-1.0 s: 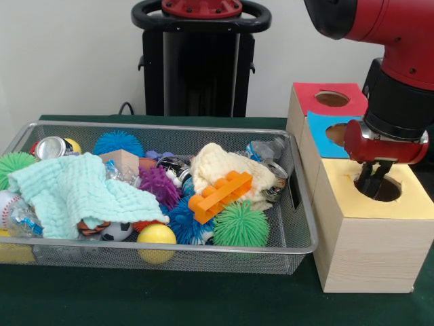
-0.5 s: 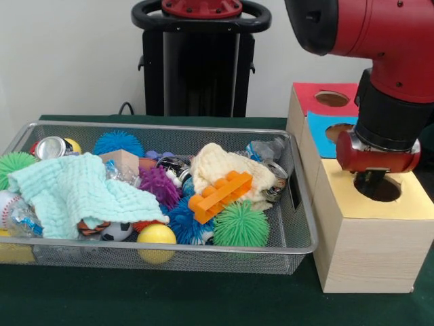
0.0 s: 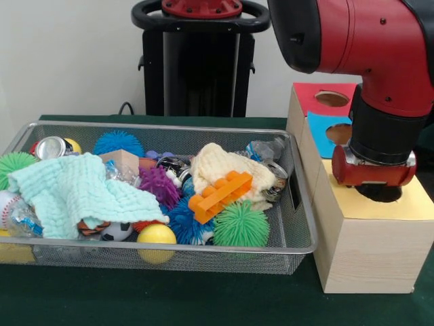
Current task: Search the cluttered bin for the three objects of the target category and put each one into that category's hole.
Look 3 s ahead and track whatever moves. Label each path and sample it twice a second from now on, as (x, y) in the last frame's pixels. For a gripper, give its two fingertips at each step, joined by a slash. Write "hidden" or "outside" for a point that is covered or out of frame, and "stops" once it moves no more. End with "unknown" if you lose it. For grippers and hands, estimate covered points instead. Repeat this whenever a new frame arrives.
gripper: (353, 217)/(353, 217) (357, 225)/(357, 225) (359, 228)/(359, 228) (357, 196)/(357, 196) (359, 177)/(359, 177) (361, 167)/(361, 167) (330, 161)/(330, 161)

